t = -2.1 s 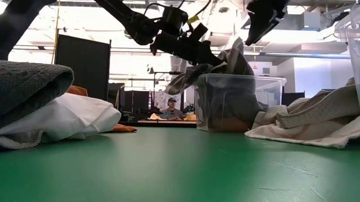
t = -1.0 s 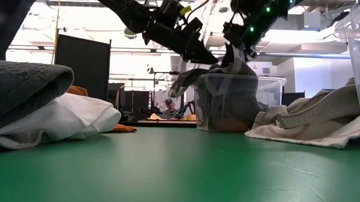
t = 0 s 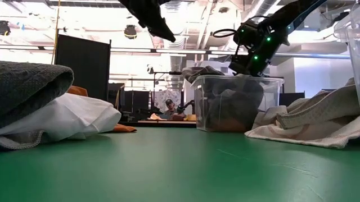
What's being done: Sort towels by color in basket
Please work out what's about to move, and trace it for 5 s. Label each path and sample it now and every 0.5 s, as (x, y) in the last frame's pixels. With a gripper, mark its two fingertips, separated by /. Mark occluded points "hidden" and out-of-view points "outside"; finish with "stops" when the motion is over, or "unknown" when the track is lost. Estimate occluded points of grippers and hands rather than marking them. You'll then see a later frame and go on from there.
gray checkered towel: (229, 88) (230, 86) (231, 84) (233, 87) (239, 92) (240, 92) (240, 93) (240, 94) (244, 90) stops
left gripper: (174, 42)/(175, 39) (171, 45)/(173, 42) (168, 48)/(170, 44) (163, 47)/(165, 43) (160, 47)/(163, 43) (160, 47)/(163, 43) (160, 47)/(163, 43) (160, 47)/(163, 43) (156, 48)/(160, 45) (137, 52)/(141, 51) (99, 46)/(107, 51)
right gripper: (237, 90)/(245, 91) (236, 73)/(246, 75) (215, 53)/(219, 58) (210, 81)/(218, 84) (220, 97)/(227, 98) (219, 92)/(226, 94) (216, 97)/(225, 99) (216, 99)/(226, 101) (224, 81)/(235, 84) (223, 56)/(231, 64) (221, 25)/(224, 38)

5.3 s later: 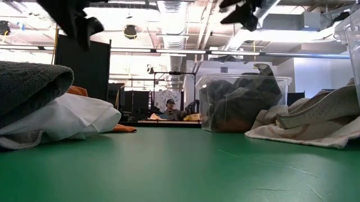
dark gray towel: (29, 90) (29, 90) (29, 90) (29, 89) (28, 89) (34, 74) (40, 58) (73, 51) (98, 84) (104, 82) (101, 82)
orange towel: (90, 111) (90, 111) (90, 111) (90, 111) (90, 111) (91, 111) (92, 111) (98, 110) (106, 109) hidden hidden
light gray knitted cloth: (20, 139) (20, 139) (20, 139) (20, 139) (20, 139) (20, 140) (20, 140) (28, 138) hidden hidden hidden
left gripper: (76, 43)/(87, 51) (26, 69)/(49, 69) (8, 70)/(39, 49) outside outside outside outside outside outside outside (76, 48)/(93, 42)
right gripper: (219, 7)/(220, 23) (219, 0)/(220, 2) outside outside outside outside (220, 7)/(222, 11) (213, 17)/(215, 21) (197, 50)/(199, 54) (203, 46)/(205, 49) (205, 29)/(207, 33)

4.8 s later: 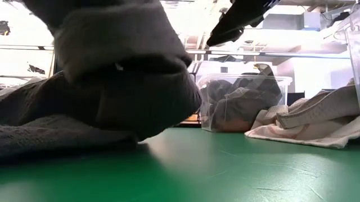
dark gray towel: (107, 81) (93, 84) (93, 89) (93, 93) (92, 99) (107, 104) (135, 108) (143, 110) (137, 113) (140, 102) (158, 73)
white cloth: hidden hidden hidden hidden hidden hidden (63, 120) (69, 116) (72, 116) (73, 116) (76, 115)
left gripper: (76, 48)/(93, 42) outside outside outside (14, 112)/(35, 109) (31, 125)/(55, 119) (61, 127)/(79, 121) (88, 121)/(102, 115) (94, 120)/(108, 114) (93, 110)/(107, 106) (83, 88)/(101, 87)
right gripper: (206, 43)/(209, 46) (202, 8)/(205, 12) (186, 26)/(189, 31) (193, 21)/(186, 39) (189, 21)/(182, 38) (187, 24)/(181, 40) (182, 33)/(178, 46) (159, 74)/(162, 83) (137, 109)/(151, 122) (127, 128)/(155, 137) outside

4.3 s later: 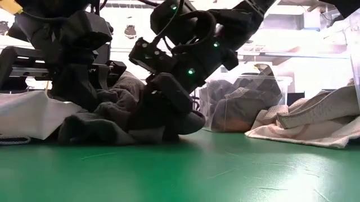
gray checkered towel: (245, 89) (245, 89) (245, 89) (245, 89) (245, 89) (245, 93) (245, 101) stops
dark gray towel: (132, 114) (151, 85) (170, 56) (188, 27) (225, 30) (244, 51) (244, 75) (240, 86) (241, 85) (242, 77) (242, 77)
white cloth: (72, 116) (75, 115) (77, 115) stops
left gripper: (97, 119)/(110, 113) (87, 97)/(103, 95) (77, 75)/(97, 76) (67, 53)/(91, 58) (66, 70)/(91, 71) stops
right gripper: (127, 128)/(155, 137) outside outside outside outside (242, 31)/(248, 33) (234, 76)/(241, 78) (230, 95)/(236, 97) (231, 93)/(237, 94) (227, 71)/(235, 72) (236, 54)/(241, 58)

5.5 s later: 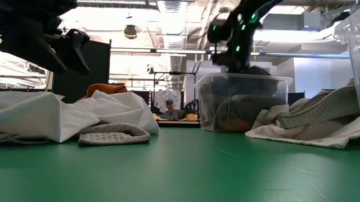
orange towel: (111, 105) (111, 105) (111, 105) (111, 105) (111, 105) (111, 105) hidden hidden hidden (142, 102) (167, 57)
left gripper: (64, 74)/(88, 75) (68, 68)/(90, 69) (74, 66)/(93, 64) (89, 75)/(98, 70) (98, 89)/(106, 87) (99, 103)/(110, 101) (105, 120)/(116, 118) (114, 122)/(118, 121) (115, 121)/(119, 120) (120, 93)/(124, 92) (151, 44)/(154, 42)
right gripper: (229, 87)/(236, 89) (227, 79)/(232, 81) (226, 65)/(231, 67) (233, 30)/(235, 33) (233, 14)/(236, 21) (233, 8)/(234, 16) (231, 5)/(233, 14) (232, 7)/(234, 15) (241, 17)/(244, 23) (258, 25)/(262, 31) (266, 31)/(272, 38)

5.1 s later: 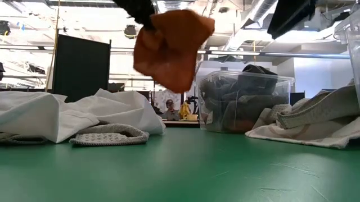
orange towel: (172, 48) (193, 27) (210, 52) (213, 69) (213, 72) (213, 71) (213, 74) (218, 72) (213, 73) stops
left gripper: (157, 34)/(160, 31) (188, 16)/(191, 13) (199, 45)/(201, 42) (201, 74)/(203, 71) (201, 80)/(204, 77) (196, 75)/(204, 70) (196, 58)/(204, 54) (168, 45)/(170, 42) (155, 49)/(158, 46) (147, 49)/(150, 46) (142, 46)/(146, 44)
right gripper: (267, 33)/(273, 39) (259, 54)/(266, 60) (256, 49)/(263, 57) (260, 46)/(266, 54) (238, 31)/(247, 36) (219, 49)/(226, 52) (232, 70)/(241, 76) (237, 81)/(245, 84) (229, 69)/(236, 74) (210, 53)/(217, 59) (203, 62)/(212, 66)

